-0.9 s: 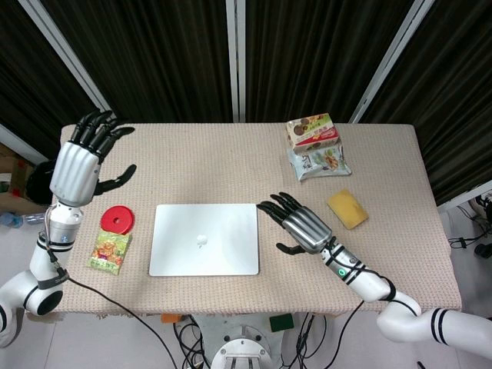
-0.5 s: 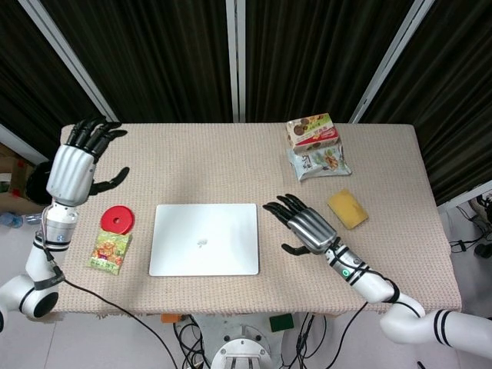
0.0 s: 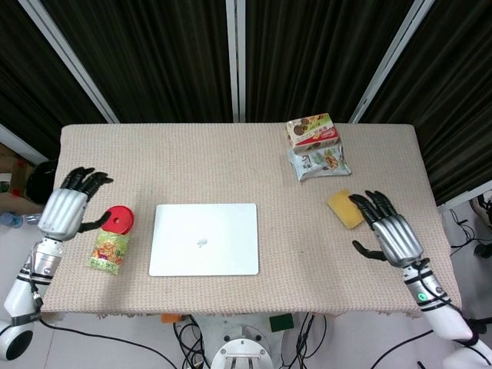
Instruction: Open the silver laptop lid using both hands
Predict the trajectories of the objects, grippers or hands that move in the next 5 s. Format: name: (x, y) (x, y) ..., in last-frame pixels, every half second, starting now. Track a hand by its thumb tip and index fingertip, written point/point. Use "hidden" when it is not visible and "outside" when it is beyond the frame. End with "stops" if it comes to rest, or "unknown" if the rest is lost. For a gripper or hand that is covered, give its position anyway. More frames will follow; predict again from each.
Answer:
silver laptop: (204, 240) (204, 240) (204, 240) (204, 240) (204, 239) (204, 230) (203, 218) (203, 213) (203, 212) (203, 211) (205, 206)
left robot hand: (109, 213)/(112, 181) (177, 259)/(192, 231) (198, 279)/(218, 251) (203, 279)/(223, 250) (204, 276)/(222, 247) (203, 266)/(220, 244) (200, 246)/(214, 226) (200, 237)/(212, 216) (200, 234)/(212, 212) (200, 231)/(212, 210) (199, 218)/(211, 196)
right robot hand: (354, 241)/(349, 197) (374, 240)/(376, 193) (368, 240)/(370, 193) (369, 240)/(371, 194) (371, 241)/(373, 194) (369, 241)/(372, 195) (352, 253)/(346, 209) (310, 265)/(292, 233) (276, 269)/(253, 245) (262, 267)/(239, 245) (256, 266)/(233, 246)

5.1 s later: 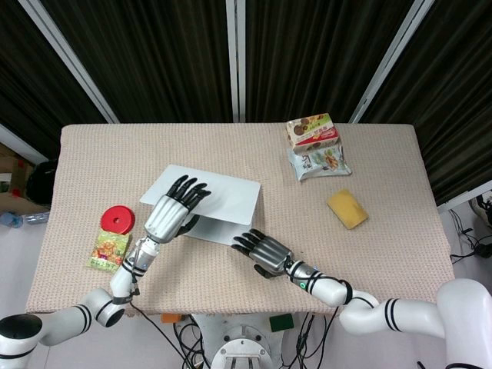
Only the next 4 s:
silver laptop: (205, 205) (209, 200) (210, 195) (211, 187) (212, 180) stops
left robot hand: (198, 214)/(211, 192) (201, 192)/(216, 168) (206, 163)/(220, 143) (201, 144)/(211, 122) (190, 127)/(200, 106) (185, 126)/(192, 102) (167, 149)/(173, 123) (111, 201)/(114, 171) (71, 242)/(66, 208)
right robot hand: (254, 266)/(231, 246) (252, 264)/(229, 244) (252, 261)/(229, 241) (253, 257)/(231, 237) (254, 257)/(232, 236) (255, 257)/(233, 234) (273, 252)/(252, 225) (336, 250)/(325, 213) (394, 256)/(394, 213)

